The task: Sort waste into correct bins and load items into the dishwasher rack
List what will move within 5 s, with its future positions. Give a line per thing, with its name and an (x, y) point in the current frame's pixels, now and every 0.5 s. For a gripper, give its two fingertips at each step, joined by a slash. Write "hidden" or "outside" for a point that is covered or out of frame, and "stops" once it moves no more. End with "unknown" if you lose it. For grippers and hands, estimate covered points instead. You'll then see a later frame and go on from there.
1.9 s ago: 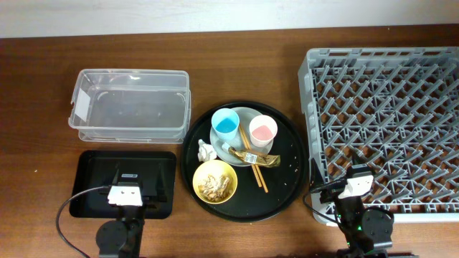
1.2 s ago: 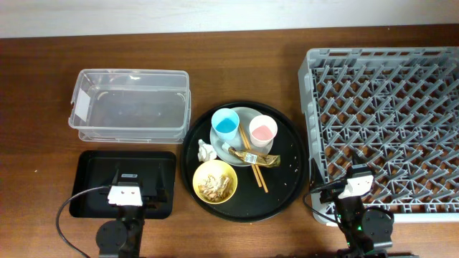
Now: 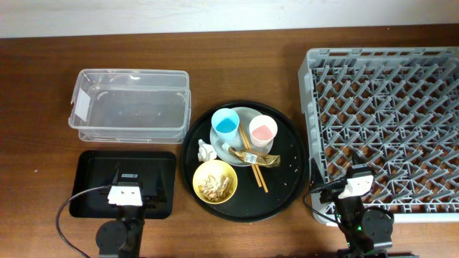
robot's left gripper: (121, 163)/(160, 164) (121, 163)/(160, 164) (130, 161)/(169, 167) (135, 162)/(174, 176) (170, 141)/(198, 150) (192, 159)/(211, 157) (198, 154)/(220, 151) (196, 158)/(217, 155) (206, 151)/(206, 151) (164, 96)/(164, 96) (137, 107)/(171, 99)

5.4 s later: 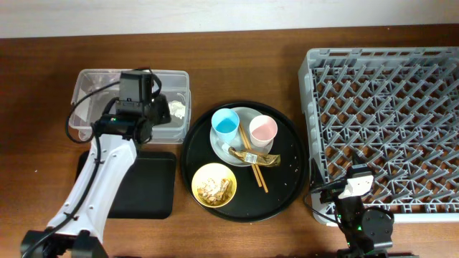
robot's left gripper: (153, 105)/(156, 104) (153, 106)/(159, 105) (216, 136)/(231, 138) (239, 158)/(260, 154) (241, 159)/(259, 151) (242, 160)/(253, 154) (237, 163)/(258, 152) (239, 160)/(260, 149) (243, 159)/(258, 151) (242, 147)/(255, 141) (240, 156)/(259, 148)

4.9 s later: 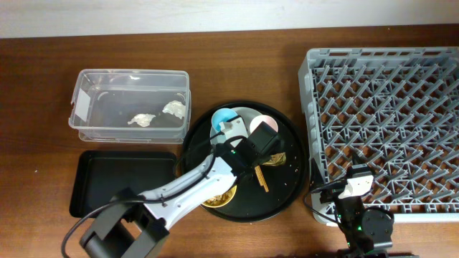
gold wrapper: (259, 157) (259, 157) (256, 159) (252, 160) (218, 139) (177, 111) (167, 102) (159, 95) stops
robot's left gripper: (240, 154)/(259, 145) (241, 160)/(258, 152) (248, 157)/(250, 156) (246, 154)/(250, 152) (248, 142)/(248, 142) (155, 96)/(155, 96) (135, 100)/(164, 83) (194, 158)/(219, 155) (227, 185)/(240, 190) (231, 187)/(240, 190) (232, 185)/(240, 188)

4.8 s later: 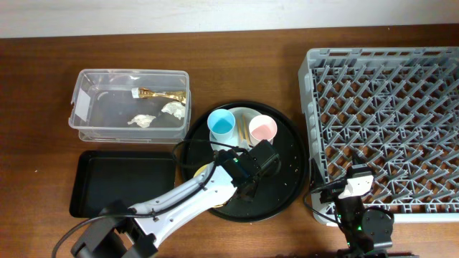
yellow bowl: (214, 185) (214, 185) (216, 181) (210, 174) (180, 164) (147, 161) (121, 164) (119, 166) (116, 167) (109, 168) (109, 168)
food scraps: hidden hidden hidden (208, 175) (182, 168) (148, 165) (120, 169) (115, 170) (114, 179) (112, 193) (110, 199)
robot's left gripper: (232, 184)/(240, 187) (233, 185)/(240, 188) (236, 188)/(236, 188) (233, 185)/(233, 185) (207, 172)/(207, 172) (169, 159)/(169, 159) (140, 153)/(140, 153) (133, 157)/(133, 157) (116, 154)/(116, 154) (109, 162)/(109, 162) (107, 162)/(107, 162)

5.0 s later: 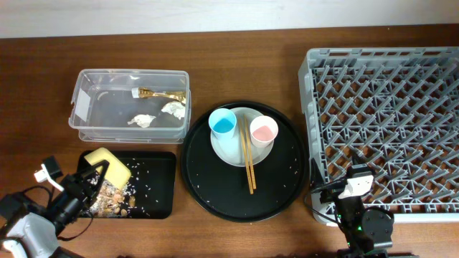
yellow bowl: (109, 168) (110, 167) (111, 167) (112, 167) (123, 168) (142, 169) (163, 171) (190, 175) (203, 177) (210, 178) (214, 176)
robot's left gripper: (107, 162)/(107, 162) (108, 161)/(108, 161) (107, 161)/(107, 161) (109, 162)/(109, 162) (107, 161)/(107, 161) (120, 159)/(120, 159) (162, 158)/(162, 158) (203, 163)/(203, 163) (225, 174)/(225, 174) (225, 177)/(226, 177) (220, 177)/(231, 177)

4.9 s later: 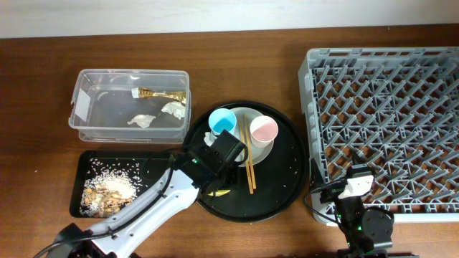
blue cup: (223, 124) (223, 124) hidden (223, 124) (223, 124) (223, 124) (229, 109) (255, 121) (281, 133) stops
robot's left gripper: (220, 177)/(231, 177) (238, 165)/(249, 166) (232, 135)/(243, 135) (203, 117)/(214, 116) (206, 120)/(217, 119) (212, 124)/(213, 124) (219, 108)/(219, 108) (250, 104)/(250, 104) (274, 125)/(274, 125) stops
robot's right gripper: (314, 159)/(351, 154) (314, 159)/(351, 154) (305, 166)/(338, 156) (319, 182)/(356, 170) (311, 173)/(347, 166) (311, 176)/(346, 169) (308, 176)/(343, 169) (286, 166)/(306, 143) (281, 163)/(284, 136) (280, 151)/(288, 127) (283, 153)/(290, 133)

